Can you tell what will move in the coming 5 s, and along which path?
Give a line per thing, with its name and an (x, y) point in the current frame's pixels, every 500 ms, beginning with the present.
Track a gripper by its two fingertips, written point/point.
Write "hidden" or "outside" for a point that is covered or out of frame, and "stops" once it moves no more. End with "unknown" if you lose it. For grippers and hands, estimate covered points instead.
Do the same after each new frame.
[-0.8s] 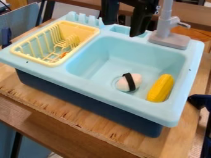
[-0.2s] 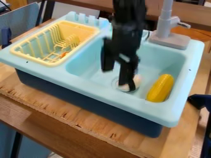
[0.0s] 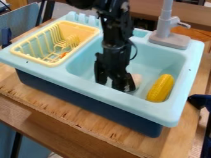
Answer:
white toy sushi with black band: (129, 82) (130, 80) (133, 78) (129, 75) (119, 71) (115, 71) (114, 70) (116, 68) (120, 67) (121, 67) (122, 66)
black robot gripper: (101, 83)/(120, 94) (110, 83)/(128, 94) (120, 83)/(136, 94) (120, 82)/(132, 88) (110, 79)/(121, 86) (106, 80)/(116, 85) (105, 79)/(114, 84) (102, 77)/(117, 84) (103, 76)/(122, 85) (104, 67)/(124, 76) (105, 58)/(127, 68)

